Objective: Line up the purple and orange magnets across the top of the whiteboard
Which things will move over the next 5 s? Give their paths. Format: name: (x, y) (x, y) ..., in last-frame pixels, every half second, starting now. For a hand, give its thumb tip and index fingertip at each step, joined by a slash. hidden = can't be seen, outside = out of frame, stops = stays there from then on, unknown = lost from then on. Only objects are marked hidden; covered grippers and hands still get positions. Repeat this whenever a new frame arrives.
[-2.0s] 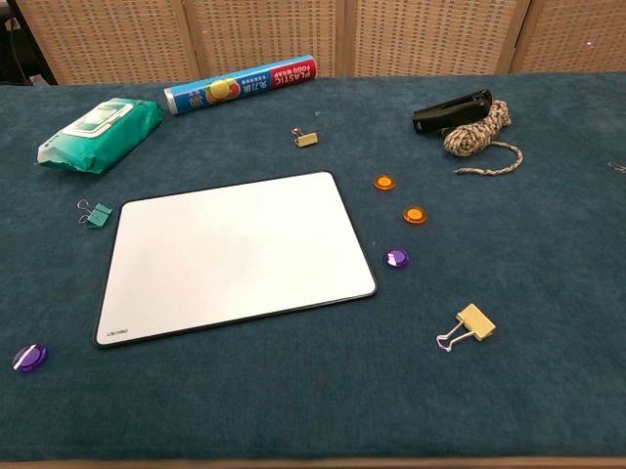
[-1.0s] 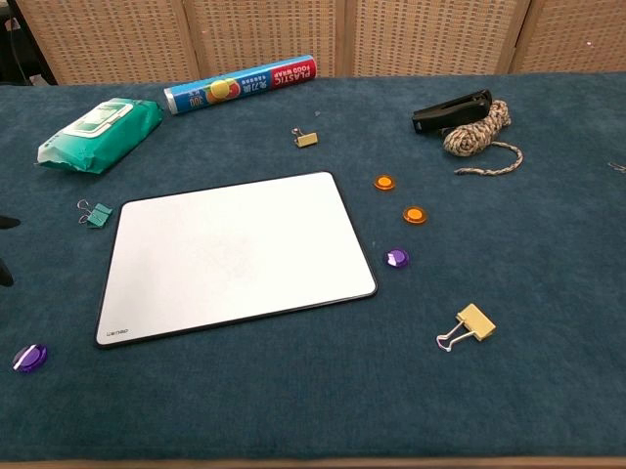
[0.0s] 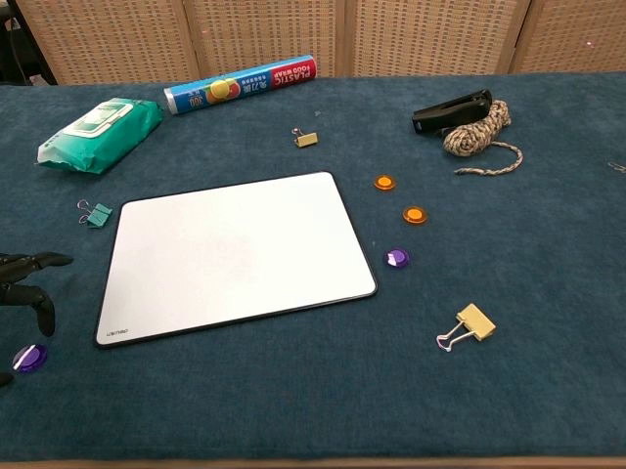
purple round magnet: (30, 359) (30, 358) (27, 339) (49, 270) (95, 211) (121, 217) (136, 228) stops
left robot hand: (11, 377)/(48, 334) (20, 378)/(51, 342) (21, 355)/(45, 327) (44, 285)/(65, 259) (90, 224)/(108, 200) (116, 229)/(134, 203) (104, 225)/(133, 161) (71, 216)/(104, 119) outside outside outside
right robot hand: outside outside outside outside outside outside outside outside outside (448, 173)/(426, 133) (427, 169)/(412, 139)

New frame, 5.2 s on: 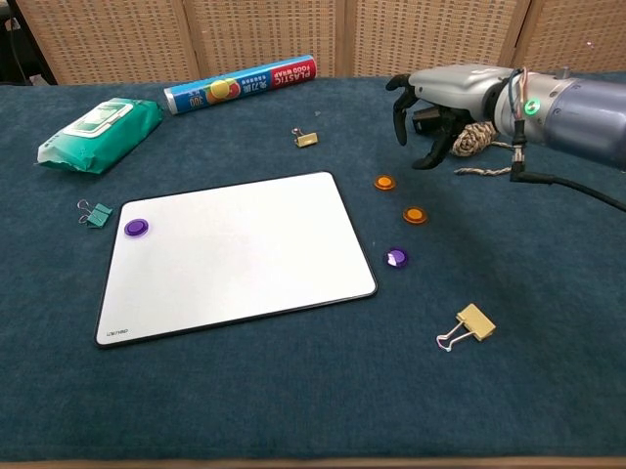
orange round magnet: (384, 183) (384, 183) (384, 183) (384, 182) (382, 181) (361, 181) (299, 194) (231, 213) (214, 215) (211, 213) (209, 215)
right robot hand: (414, 166)/(403, 144) (401, 182)/(390, 161) (391, 190)/(382, 170) (387, 192)/(379, 173) (384, 191)/(376, 175) (363, 191)/(354, 176) (302, 205)/(292, 187) (235, 224)/(224, 206) (217, 225)/(209, 208) (214, 224)/(205, 206) (211, 226)/(202, 207)

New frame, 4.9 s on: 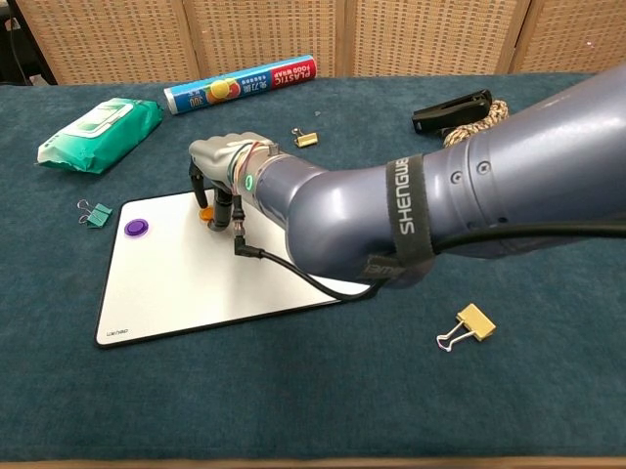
purple round magnet: hidden hidden hidden (396, 258) (396, 258) (396, 258) (396, 258) (396, 258) (395, 259) (393, 262) (384, 246)
right robot hand: (211, 225)/(203, 207) (209, 219)/(197, 201) (232, 196)/(213, 177) (330, 195)/(299, 165) (403, 235)/(371, 195) (416, 260)/(390, 224) (419, 267)/(397, 236) (419, 269)/(400, 241) (412, 271)/(397, 247) (403, 272)/(392, 252) (394, 256)/(383, 236)

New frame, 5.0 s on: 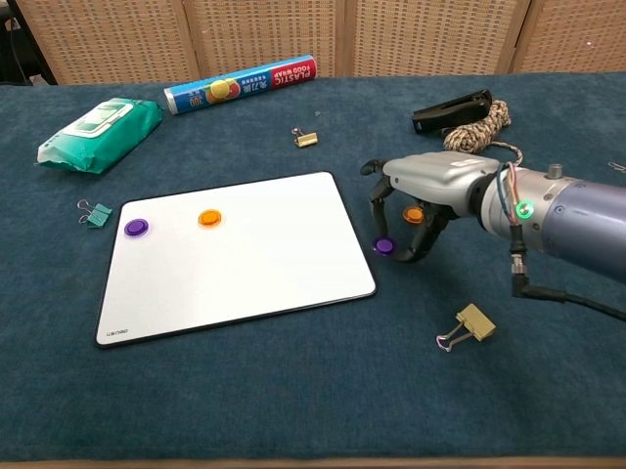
purple round magnet: (384, 246) (317, 194) (277, 191) (271, 200) (272, 203) stops
right robot hand: (394, 256)/(383, 236) (327, 205)/(318, 184) (286, 201)/(279, 182) (279, 209)/(273, 190) (280, 211)/(274, 193) (284, 214)/(278, 196) (286, 211)/(278, 195) (288, 202)/(278, 191) (294, 194)/(285, 185) (367, 199)/(343, 177) (426, 210)/(402, 187)

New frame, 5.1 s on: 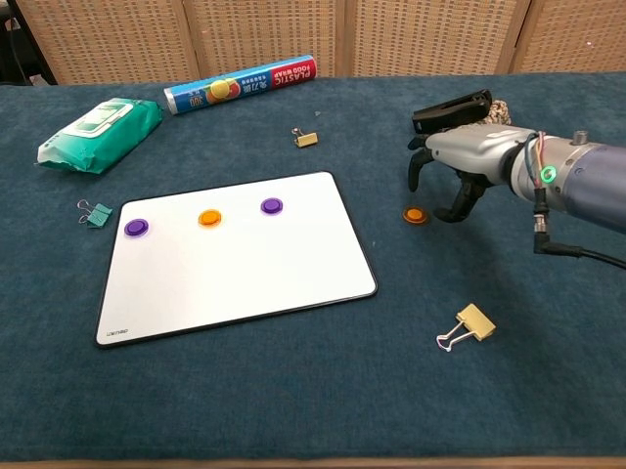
orange round magnet: (415, 215) (415, 216) (415, 217) (415, 217) (415, 216) (405, 207) (368, 197) (321, 191) (318, 191) (322, 196) (321, 198)
right robot hand: (436, 213)/(413, 190) (432, 223)/(411, 202) (426, 224)/(404, 202) (423, 229)/(403, 208) (422, 228)/(405, 210) (413, 217)/(397, 199) (375, 208)/(360, 190) (327, 202)/(314, 186) (324, 201)/(311, 186) (327, 206)/(315, 191) (327, 207)/(314, 191)

